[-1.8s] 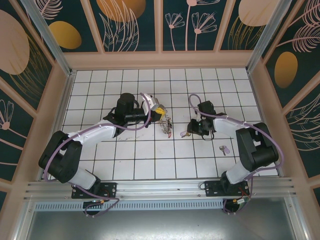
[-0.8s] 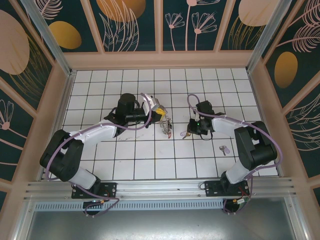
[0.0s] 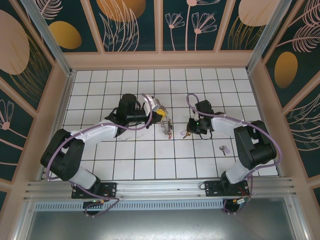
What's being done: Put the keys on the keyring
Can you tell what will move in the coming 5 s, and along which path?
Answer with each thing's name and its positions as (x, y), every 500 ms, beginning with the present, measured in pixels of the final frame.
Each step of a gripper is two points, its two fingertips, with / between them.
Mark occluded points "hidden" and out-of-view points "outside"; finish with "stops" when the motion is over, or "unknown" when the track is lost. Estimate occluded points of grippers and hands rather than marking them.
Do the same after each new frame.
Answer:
brass key with lilac tag: (186, 134) (186, 134) (186, 134) (186, 134) (186, 134) (186, 134) (186, 134) (186, 134) (186, 127) (184, 124) (181, 126)
robot's right gripper: (189, 129)/(190, 130) (188, 130)/(190, 130) (188, 130)/(189, 130) (187, 130)/(189, 130) (188, 129)/(190, 129) (188, 129)/(190, 129) (188, 129)/(190, 129) (189, 129)/(189, 129) (187, 122)/(187, 122) (186, 117)/(187, 117) (181, 122)/(181, 122)

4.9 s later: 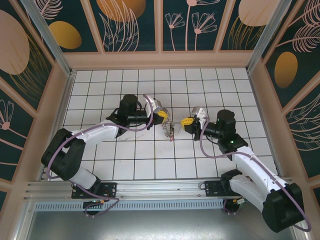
brass key with lilac tag: (180, 127) (185, 125) (188, 131) stops
robot's right gripper: (181, 122)/(181, 122) (188, 123)/(188, 123) (190, 126)/(190, 126) (190, 124)/(192, 125) (191, 124)/(192, 124) (192, 124)/(194, 125) (191, 124)/(193, 125) stops

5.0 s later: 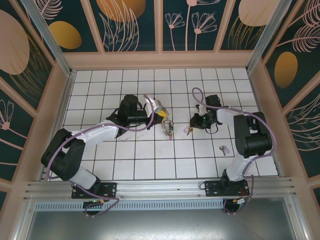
brass key with lilac tag: (189, 130) (189, 130) (189, 125) (187, 122) (182, 121) (178, 121) (176, 121) (174, 120) (174, 118) stops
robot's right gripper: (190, 125)/(192, 125) (191, 125)/(191, 125) (191, 124)/(191, 124) (192, 113)/(192, 113) (187, 113)/(187, 113) (178, 117)/(178, 117) (175, 117)/(175, 117) (174, 116)/(174, 116) (173, 114)/(173, 114) (175, 112)/(175, 112) (175, 114)/(176, 113)

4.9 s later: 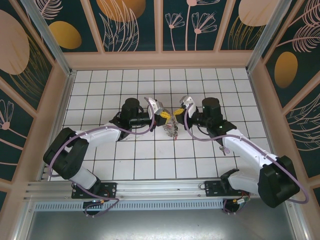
robot's right gripper: (174, 114)/(175, 113) (177, 115)/(178, 114) (181, 112)/(184, 109) (177, 121)/(178, 117) (176, 121)/(177, 118) (175, 120)/(175, 118) (175, 119)/(175, 119) (175, 119)/(175, 119) (174, 120)/(174, 120) (175, 119)/(175, 118) (176, 119)/(176, 118)

